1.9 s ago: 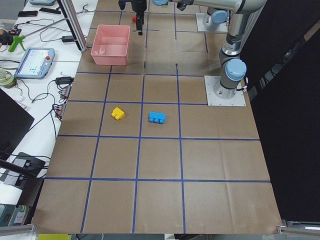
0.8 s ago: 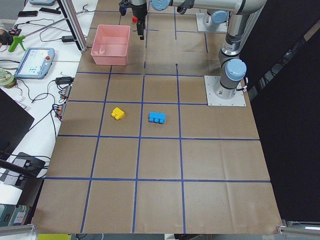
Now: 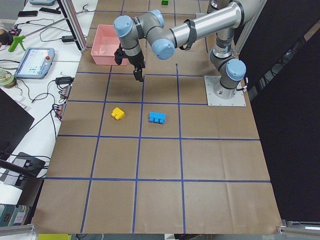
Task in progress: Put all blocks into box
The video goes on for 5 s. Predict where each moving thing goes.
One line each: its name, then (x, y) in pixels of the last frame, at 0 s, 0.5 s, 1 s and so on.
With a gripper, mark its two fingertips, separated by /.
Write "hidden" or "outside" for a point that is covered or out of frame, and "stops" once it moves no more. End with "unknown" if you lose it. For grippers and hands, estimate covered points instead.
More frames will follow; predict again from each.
blue block: (157, 118) (157, 118) (157, 118) (157, 118) (157, 118) (153, 114) (145, 97) (133, 74) (121, 50) (115, 45) (115, 53)
robot's left gripper: (142, 81)/(144, 68) (145, 107)/(148, 94) (147, 118)/(151, 106) (151, 123)/(155, 111) (154, 123)/(158, 112) (152, 121)/(155, 113) (137, 97)/(141, 89) (120, 64)/(123, 57) (113, 45)/(115, 38) (112, 44)/(114, 37) (110, 46)/(113, 36)
robot's right gripper: outside outside outside outside outside outside outside (163, 2)/outside (164, 3)/outside stops

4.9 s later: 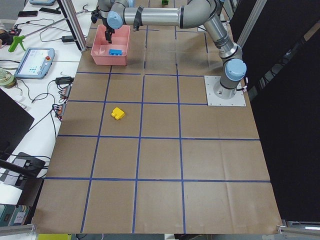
yellow block: (118, 113) (118, 113) (118, 113) (118, 113) (118, 114) (118, 110) (116, 95) (115, 80) (114, 67) (114, 61) (114, 54)
green block: (165, 2) hidden hidden hidden hidden (117, 17) (118, 26) (119, 35) (119, 41) stops
robot's left gripper: (111, 44)/(114, 34) (113, 63)/(117, 52) (113, 93)/(121, 82) (113, 112)/(122, 101) (111, 117)/(120, 107) (115, 118)/(123, 109) (115, 116)/(121, 110) (113, 101)/(118, 94) (110, 65)/(113, 59) (110, 47)/(112, 41) (112, 44)/(115, 35)
robot's right gripper: (166, 3)/outside (166, 0)/outside outside outside (123, 3)/outside (118, 26)/(120, 22) (118, 33)/(121, 26) (117, 19)/(121, 12) (123, 6)/outside (132, 8)/(132, 3) (136, 14)/(132, 9)

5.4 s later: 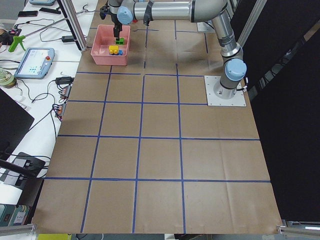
red block: (135, 20) (133, 17) (131, 14) (123, 17) (116, 20) (111, 25) (111, 32) (112, 39) (112, 45) stops
robot's left gripper: (118, 41)/(121, 32) (132, 44)/(133, 34) (142, 40)/(143, 30) (144, 37)/(145, 27) stops
robot's right gripper: (139, 19)/(133, 15) (139, 21)/(134, 18) (135, 17)/(133, 15) (127, 5)/(126, 3) (119, 14)/(119, 11) (112, 33)/(113, 31) (112, 41)/(114, 38) (113, 27)/(116, 21) (124, 5)/outside outside outside

